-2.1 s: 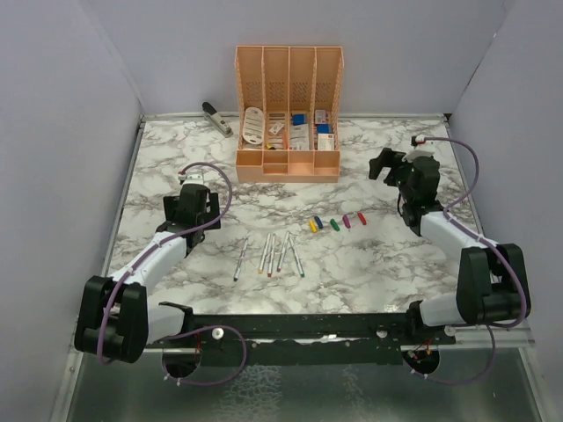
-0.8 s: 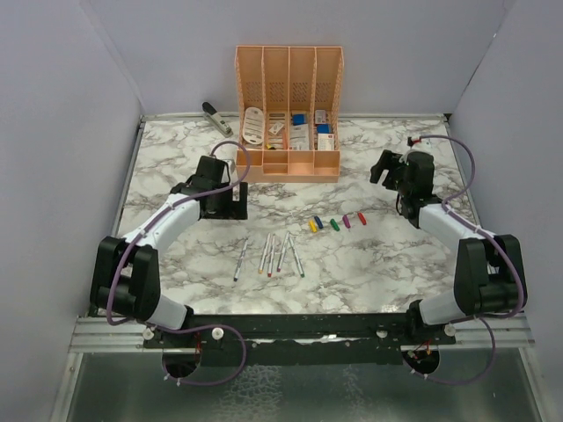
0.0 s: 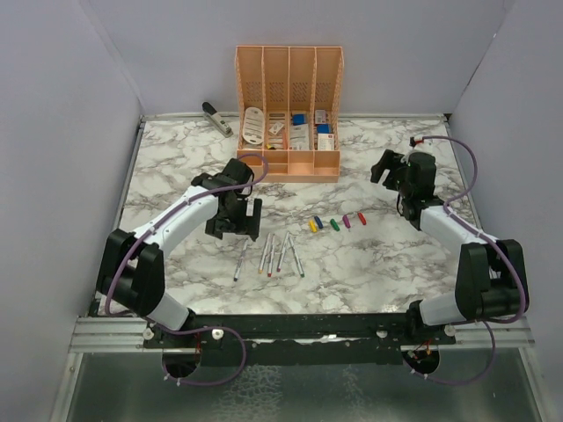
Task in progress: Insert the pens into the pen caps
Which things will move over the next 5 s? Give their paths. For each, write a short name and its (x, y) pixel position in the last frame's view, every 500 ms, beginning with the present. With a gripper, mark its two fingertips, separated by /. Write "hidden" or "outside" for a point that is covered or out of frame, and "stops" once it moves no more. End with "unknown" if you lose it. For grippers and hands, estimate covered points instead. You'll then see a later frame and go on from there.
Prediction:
white pen with blue end: (241, 259) (241, 259) (241, 259) (241, 259) (241, 259) (241, 259) (241, 259) (244, 247) (248, 227) (260, 205) (268, 201)
robot's left gripper: (224, 237)/(255, 239) (220, 252)/(251, 254) (224, 254)/(251, 257) (230, 256)/(251, 258) (240, 259)/(244, 259) (241, 259)/(245, 260) (242, 260)/(244, 260) (242, 259)/(243, 259) (250, 225)/(251, 225) (263, 203)/(264, 203) (275, 205)/(276, 205)
robot's right gripper: (374, 167)/(397, 173) (373, 167)/(396, 173) (373, 167)/(396, 172) (373, 167)/(395, 172) (373, 167)/(395, 172) (373, 165)/(396, 170) (373, 165)/(396, 170) (375, 165)/(394, 169) (363, 171)/(380, 171) (336, 190)/(351, 186) (315, 206)/(325, 201)

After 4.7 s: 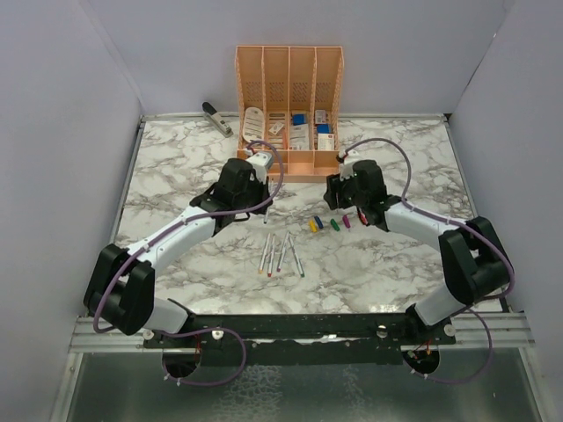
white pen with blue end: (267, 201) (269, 201) (271, 201) (269, 201) (267, 201) (267, 201) (276, 202) (290, 192) (293, 188) stops
blue pen cap: (318, 222) (318, 222) (318, 222) (318, 222) (318, 222) hidden hidden (302, 142) (296, 145) (293, 148) (290, 152)
robot's left gripper: (270, 200)/(271, 201) (275, 204)/(275, 205) (273, 199)/(274, 199) (270, 199)/(271, 199) (269, 199)/(269, 200) (269, 199)/(269, 200) (276, 203)/(277, 203) (294, 189)/(294, 189) stops
robot's right gripper: (324, 197)/(338, 191) (315, 209)/(325, 204) (314, 214)/(323, 210) (316, 220)/(324, 216) (316, 223)/(324, 219) (316, 216)/(318, 215) (313, 165)/(315, 165) (305, 144)/(306, 143) (293, 150)/(294, 149) stops

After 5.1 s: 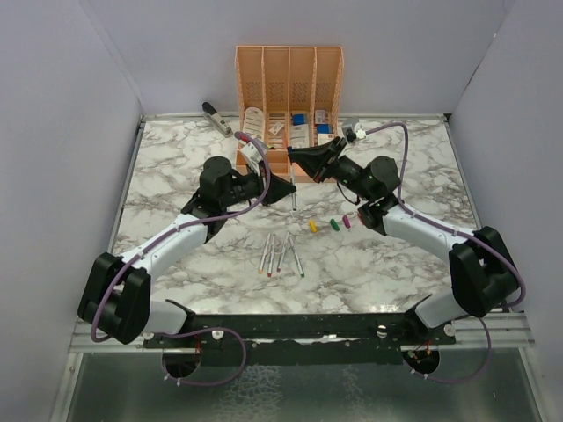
white pen with blue end: (293, 186) (293, 186) (293, 186) (292, 185) (291, 181) (288, 177) (282, 174) (275, 172) (266, 180) (256, 203) (251, 213)
blue pen cap: (289, 152) (290, 153) (290, 153) (288, 155) (287, 158) (286, 157) (279, 153) (273, 152) (267, 153) hidden hidden
robot's left gripper: (295, 185)/(295, 186) (294, 185)/(294, 185) (294, 185)/(295, 185) (295, 184)/(295, 185) (292, 179)/(293, 180) (289, 176)/(289, 176) (281, 165)/(282, 165) (276, 168)/(277, 168) (266, 178)/(266, 179) (256, 203)/(257, 203) (249, 217)/(250, 217)
robot's right gripper: (290, 153)/(291, 151) (290, 154)/(291, 152) (290, 154)/(291, 153) (288, 156)/(289, 154) (288, 157)/(289, 156) (287, 160)/(288, 158) (278, 153)/(279, 152) (274, 155)/(275, 154) (275, 154)/(293, 144) (316, 139)/(337, 138) (318, 140)/(344, 138)

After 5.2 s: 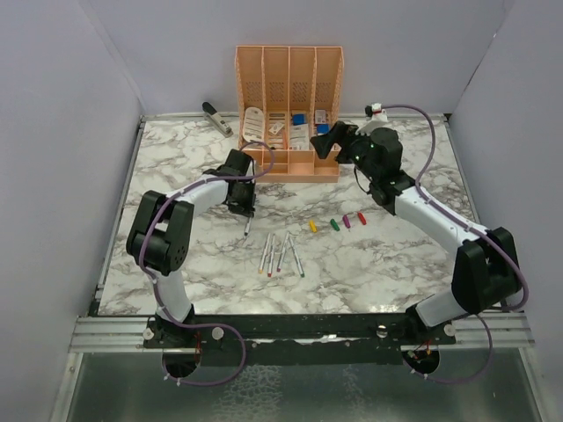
robot's left gripper: (250, 215)/(251, 215) (246, 209)/(258, 210) (241, 206)/(255, 206) (259, 236)/(272, 238) (255, 246)/(266, 247) (256, 247)/(266, 248) (256, 249)/(265, 251) (257, 252)/(267, 253) (260, 253)/(267, 255) (256, 257)/(262, 259) (258, 246)/(264, 248)
robot's right gripper: (313, 139)/(338, 141) (316, 153)/(342, 153) (319, 158)/(347, 158) (318, 164)/(344, 165) (319, 168)/(344, 168) (320, 173)/(344, 173) stops

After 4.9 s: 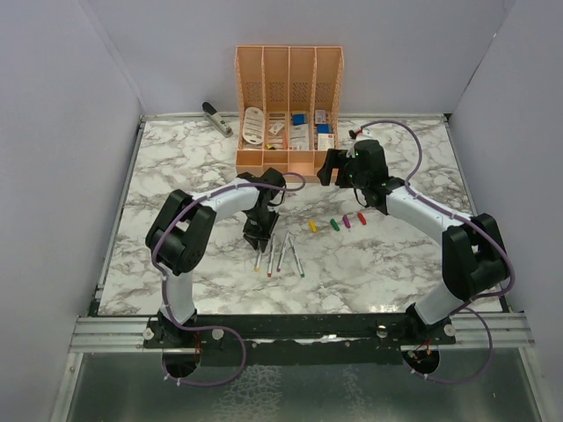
white pen with yellow end: (259, 251) (261, 251) (261, 251) (262, 252) (262, 253) (256, 240) (261, 208) (270, 190) (271, 183) stops
robot's left gripper: (257, 248)/(263, 250) (259, 246)/(265, 247) (261, 251)/(266, 253) (262, 254)/(266, 255) (264, 255)/(264, 255) (257, 240)/(257, 240) (262, 204)/(263, 205) (273, 186)/(274, 187) (272, 182)/(273, 183) (268, 184)/(269, 184) (267, 183)/(268, 183)
robot's right gripper: (319, 173)/(342, 174) (319, 173)/(343, 174) (319, 172)/(343, 172) (321, 171)/(345, 172) (322, 174)/(346, 174) (326, 189)/(347, 187) (314, 202)/(328, 197) (304, 217)/(314, 213) (307, 224)/(316, 219) (307, 225)/(315, 221) (312, 225)/(313, 224)

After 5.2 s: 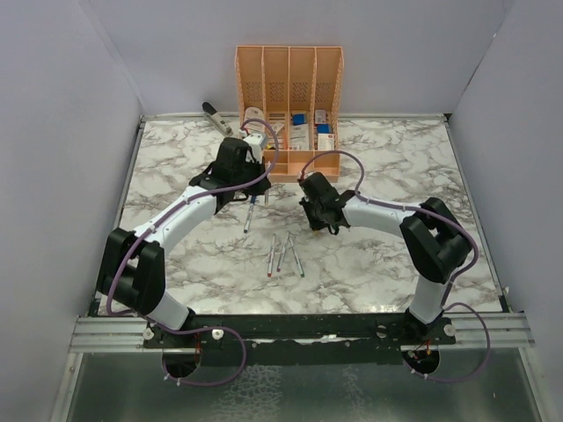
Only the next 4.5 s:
white pen with yellow end: (267, 183) (277, 187) (290, 188) (299, 186) stops
yellow pen cap: hidden hidden (329, 140) (314, 141) (308, 145) (302, 150) stops
robot's left gripper: (268, 184)/(269, 184) (273, 189)/(274, 189) (294, 186)/(295, 186) (301, 185)/(301, 185) (302, 187)/(303, 187) (303, 187)/(303, 187) (303, 187)/(303, 187) (302, 188)/(303, 188) (303, 184)/(303, 184) (303, 183)/(303, 183)
robot's right gripper: (312, 224)/(314, 224) (318, 173)/(320, 172) (325, 139)/(327, 138) (314, 141)/(315, 140) (306, 144)/(307, 143) (300, 152)/(301, 151) (301, 150)/(301, 149) (301, 142)/(302, 141) (301, 147)/(302, 146) (301, 147)/(302, 146)

